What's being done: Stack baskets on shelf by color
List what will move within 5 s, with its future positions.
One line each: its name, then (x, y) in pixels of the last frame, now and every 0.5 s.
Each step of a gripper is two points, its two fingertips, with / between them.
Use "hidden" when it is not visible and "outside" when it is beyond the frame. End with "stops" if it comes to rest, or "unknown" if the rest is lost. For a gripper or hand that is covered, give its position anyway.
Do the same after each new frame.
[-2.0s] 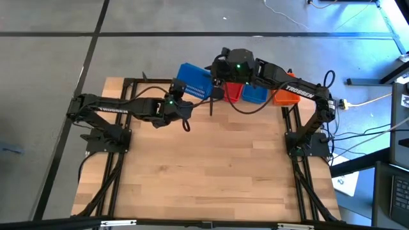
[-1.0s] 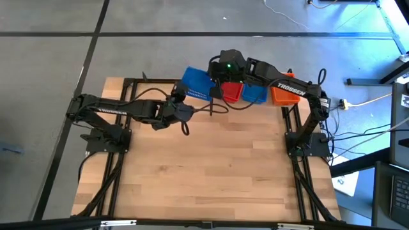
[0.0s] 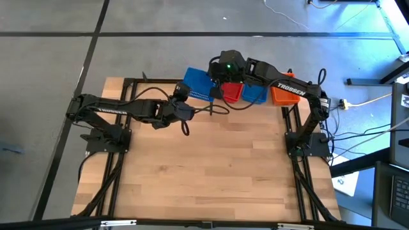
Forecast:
blue plastic basket: (200, 84) (200, 85) (200, 85) (200, 85) (201, 86) (201, 86) (204, 84) (206, 80) (235, 63) (249, 54) (255, 55)
robot's left gripper: (188, 88)/(187, 89) (189, 90)/(188, 91) (189, 90)/(188, 91) (189, 89)/(188, 91) (190, 89)/(188, 92) (192, 91)/(190, 94) (199, 90)/(197, 93) (203, 89)/(202, 92) (196, 80)/(196, 84) (193, 75)/(194, 80) (190, 76)/(191, 81)
robot's right gripper: (206, 76)/(206, 76) (207, 76)/(207, 76) (207, 76)/(207, 75) (207, 76)/(207, 76) (207, 76)/(207, 76) (207, 76)/(207, 76) (210, 74)/(210, 74) (215, 72)/(215, 72) (248, 57)/(248, 57) (259, 63)/(259, 63) (261, 62)/(261, 62)

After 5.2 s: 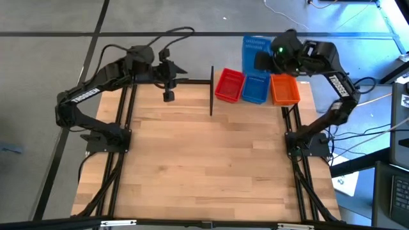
blue plastic basket: (258, 56) (258, 65) (259, 74) (259, 79) (258, 81) (257, 82) stops
robot's right gripper: (264, 65)/(264, 65) (273, 85)/(273, 85) (264, 87)/(264, 87) (265, 90)/(265, 90) (264, 90)/(265, 90) (264, 89)/(264, 89) (263, 87)/(265, 87) (262, 90)/(264, 91) (263, 90)/(264, 90) stops

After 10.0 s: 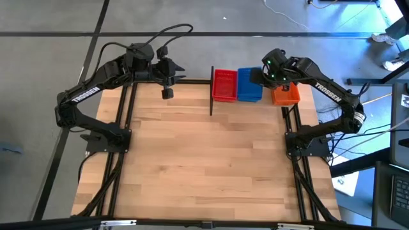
robot's left gripper: (185, 70)/(186, 75) (185, 70)/(186, 75) (185, 70)/(186, 75) (186, 72)/(186, 77) (187, 74)/(187, 79) (187, 74)/(187, 79) (187, 74)/(187, 79) (185, 69)/(186, 74) (187, 69)/(188, 74) (185, 75)/(185, 75) (167, 110)/(167, 110)
robot's right gripper: (258, 83)/(261, 84) (258, 84)/(261, 84) (265, 82)/(268, 83) (281, 84)/(285, 85) (278, 86)/(282, 86) (275, 87)/(279, 87) (270, 83)/(274, 82) (269, 86)/(272, 85) (264, 89)/(266, 86) (278, 88)/(278, 87) (295, 98)/(295, 98)

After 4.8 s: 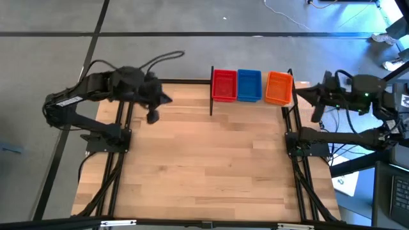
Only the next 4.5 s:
robot's left gripper: (173, 99)/(173, 99) (160, 118)/(160, 118) (145, 121)/(145, 121) (143, 122)/(143, 122) (153, 125)/(153, 125) (160, 129)/(160, 129) stops
robot's right gripper: (293, 90)/(293, 90) (292, 116)/(292, 116) (291, 128)/(291, 128) (286, 127)/(286, 127) (272, 125)/(272, 125) (261, 129)/(261, 129) (260, 130)/(260, 130) stops

